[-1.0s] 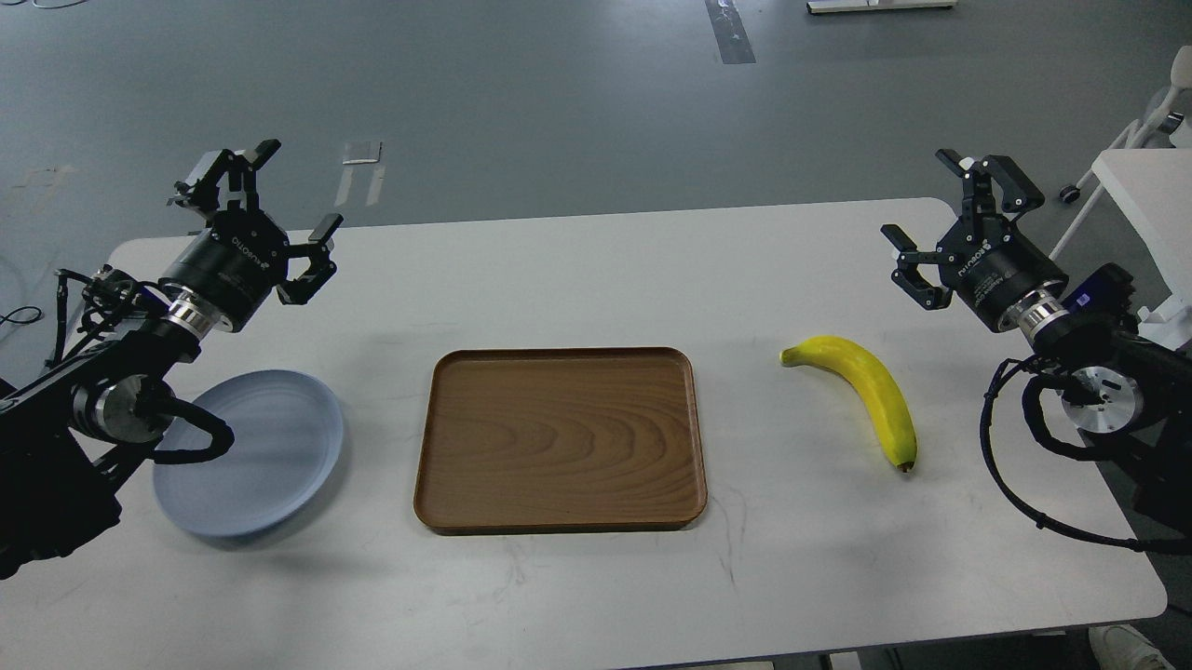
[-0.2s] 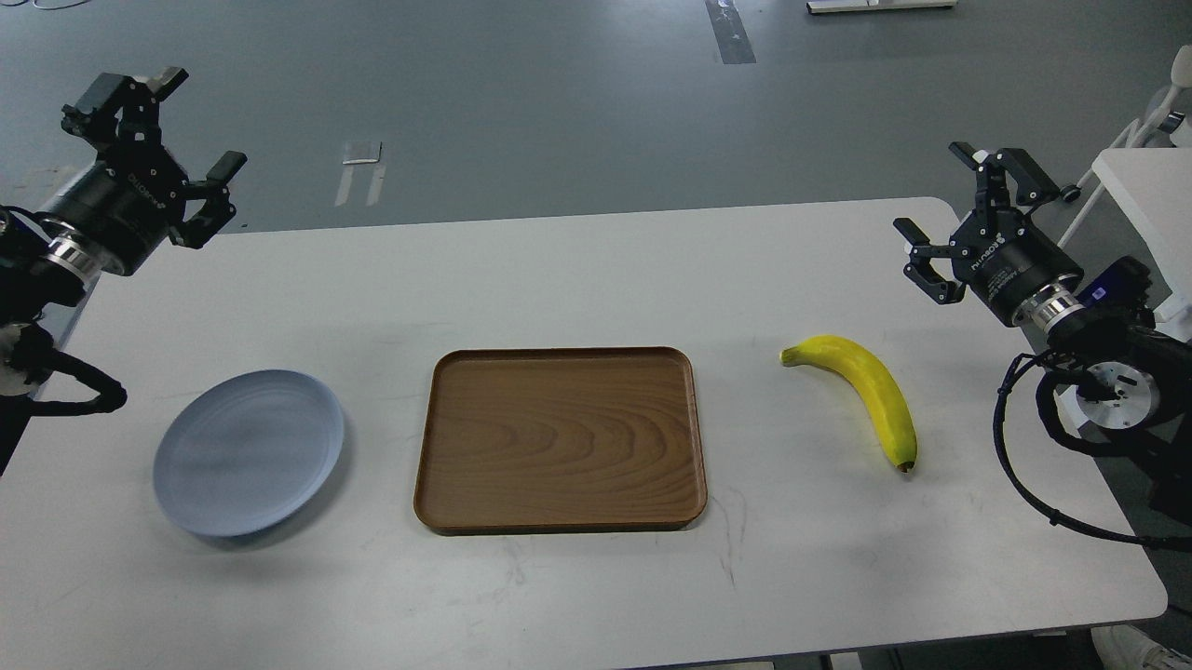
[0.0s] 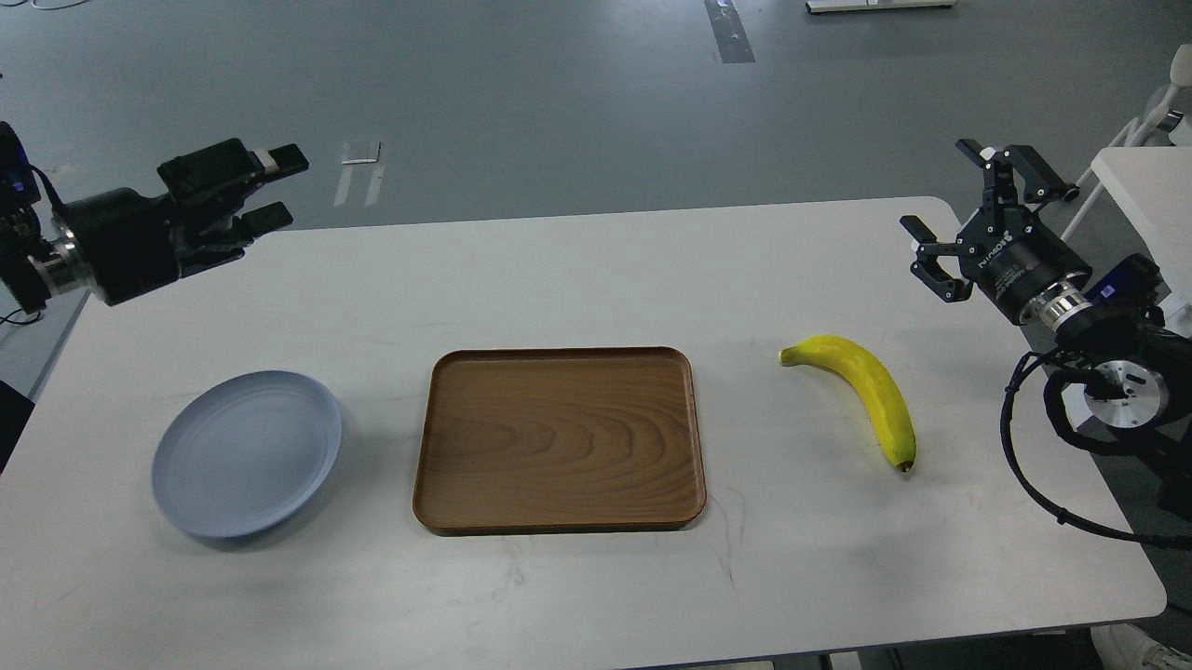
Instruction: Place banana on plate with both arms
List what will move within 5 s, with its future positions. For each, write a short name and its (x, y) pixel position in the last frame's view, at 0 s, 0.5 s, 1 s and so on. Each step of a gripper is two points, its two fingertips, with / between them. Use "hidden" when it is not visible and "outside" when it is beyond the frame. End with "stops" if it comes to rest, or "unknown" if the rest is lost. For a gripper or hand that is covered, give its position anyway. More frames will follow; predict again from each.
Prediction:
light blue plate: (248, 452) (248, 452) (248, 452) (248, 452) (254, 427) (278, 386) (484, 367) (574, 403) (582, 430) stops
robot's left gripper: (287, 131)/(284, 191) (264, 369)/(204, 353) (186, 430)/(118, 425) (202, 442)/(162, 444) (182, 450)/(182, 450) (191, 367)/(191, 367) (431, 286)/(431, 286) (539, 362)/(539, 362) (532, 376)/(528, 374) (567, 348)/(515, 330) (385, 41)/(407, 121)
robot's right gripper: (971, 142)/(915, 212) (970, 140)/(914, 210) (976, 142)/(919, 212) (983, 142)/(925, 212) (982, 143)/(925, 212) (985, 143)/(928, 212) (1035, 156)/(977, 226) (1077, 160)/(1017, 230) (1080, 160)/(1020, 230) (1088, 159)/(1027, 229) (1077, 163)/(1018, 233)

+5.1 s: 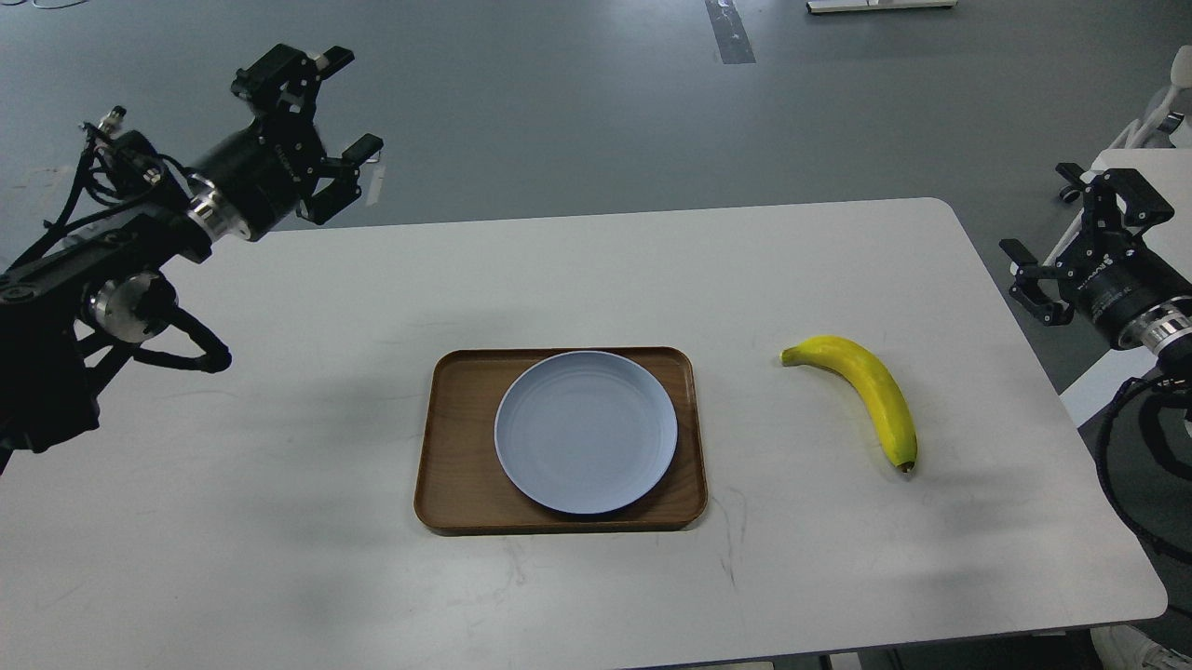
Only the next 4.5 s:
yellow banana: (866, 389) (866, 389) (866, 389) (866, 389) (863, 388) (778, 311) (600, 380) (598, 396) stops
robot's left gripper: (340, 50)/(373, 129) (209, 113)/(276, 179) (202, 109)/(269, 175) (199, 108)/(266, 175) (187, 105)/(255, 172) (177, 99)/(247, 167) (172, 94)/(242, 163) (169, 91)/(239, 161) (170, 92)/(241, 161) (207, 108)/(274, 176)
robot's right gripper: (1074, 164)/(1017, 234) (969, 200)/(973, 263) (862, 314)/(919, 314) (851, 391)/(906, 375) (870, 399)/(870, 399) (785, 314)/(785, 314) (615, 375)/(615, 375) (591, 397)/(630, 372) (548, 340)/(604, 324) (751, 121)/(753, 190)

